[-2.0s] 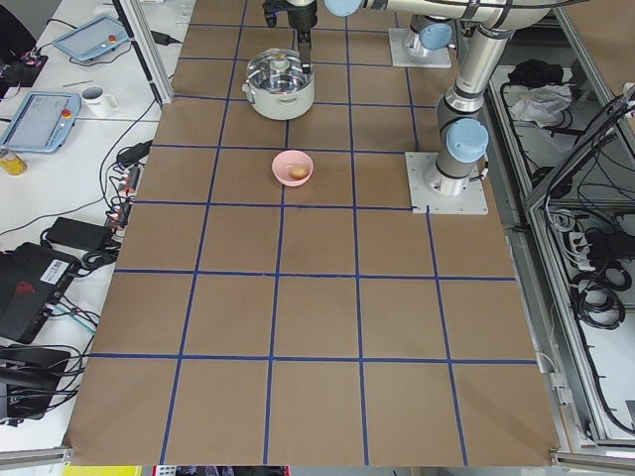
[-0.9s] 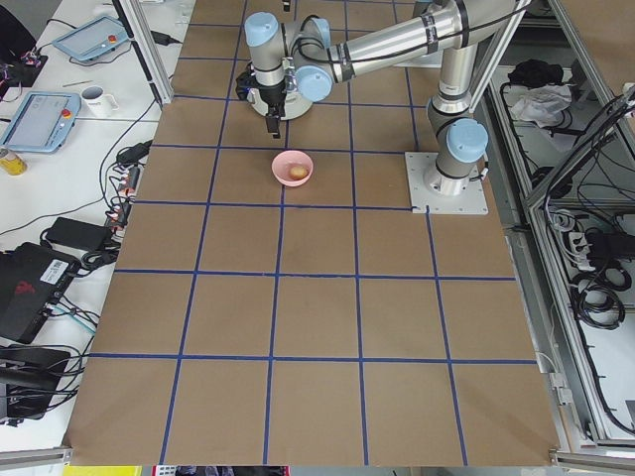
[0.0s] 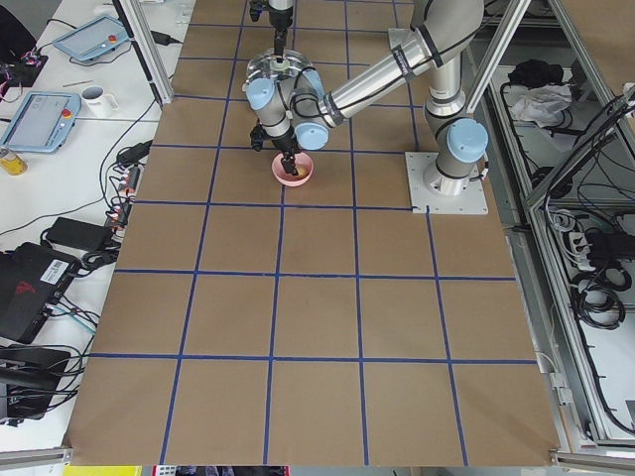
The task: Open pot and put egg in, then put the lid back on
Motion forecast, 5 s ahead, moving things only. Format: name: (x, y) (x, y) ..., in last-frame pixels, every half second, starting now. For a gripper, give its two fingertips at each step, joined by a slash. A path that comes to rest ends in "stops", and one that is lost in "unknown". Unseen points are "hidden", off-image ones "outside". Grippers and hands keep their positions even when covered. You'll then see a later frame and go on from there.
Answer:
glass pot lid: (280, 69) (280, 69) (280, 69) (280, 69) (280, 61) (281, 46) hidden hidden hidden hidden hidden
brown egg: (299, 173) (299, 172) (299, 172) (298, 170) (295, 155) (289, 128) (286, 105) (285, 83) (284, 70) (283, 76) (282, 79)
robot's left gripper: (297, 175)/(298, 155) (299, 180)/(301, 160) (300, 179)/(301, 164) (300, 177)/(300, 167) (295, 169)/(295, 158) (290, 133)/(290, 123) (287, 109)/(286, 99) (283, 80)/(282, 70) (287, 78)/(286, 69) (287, 85)/(286, 76) (287, 86)/(285, 77)
robot's right gripper: (280, 63)/(283, 48) (280, 69)/(283, 53) (277, 70)/(280, 55) (278, 69)/(280, 55) (279, 68)/(281, 60) (278, 53)/(280, 45) (282, 5)/outside outside stops

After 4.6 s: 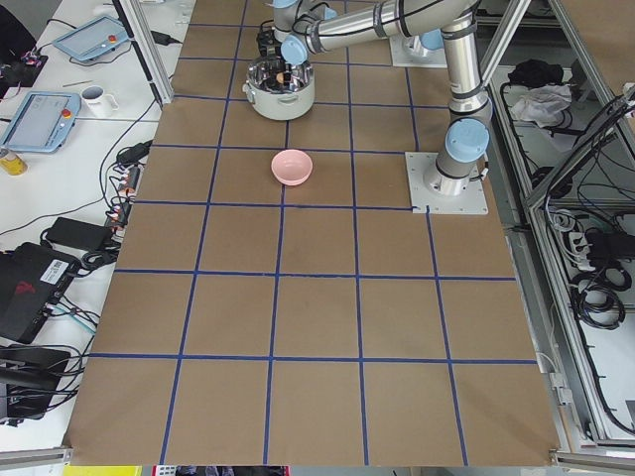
robot's left gripper: (287, 85)/(286, 77) (287, 86)/(285, 76) (286, 82)/(284, 68) (301, 63)/(300, 45) (312, 50)/(312, 32) (305, 62)/(307, 43) (303, 75)/(306, 55) stops
robot's right gripper: outside outside outside outside outside (279, 25)/(281, 17) (280, 49)/(282, 42) (280, 62)/(282, 54) (281, 66)/(283, 57) stops

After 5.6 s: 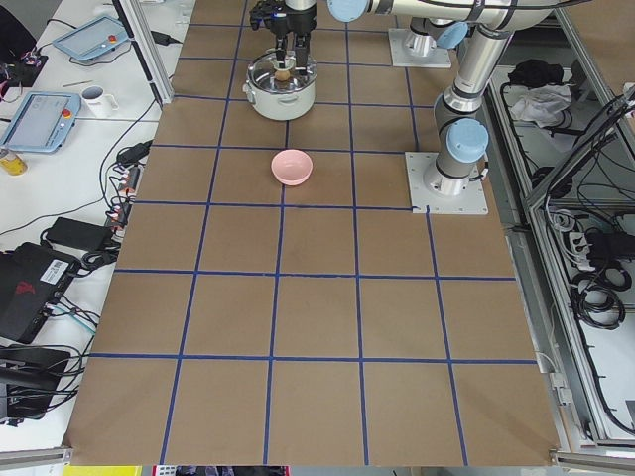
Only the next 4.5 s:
robot's right gripper: (282, 69)/(284, 61) (280, 67)/(281, 59) (277, 64)/(279, 56) (277, 66)/(279, 58) (278, 66)/(280, 58) (279, 66)/(281, 58) (280, 67)/(281, 59) (279, 64)/(281, 52) (283, 38)/(287, 24) outside

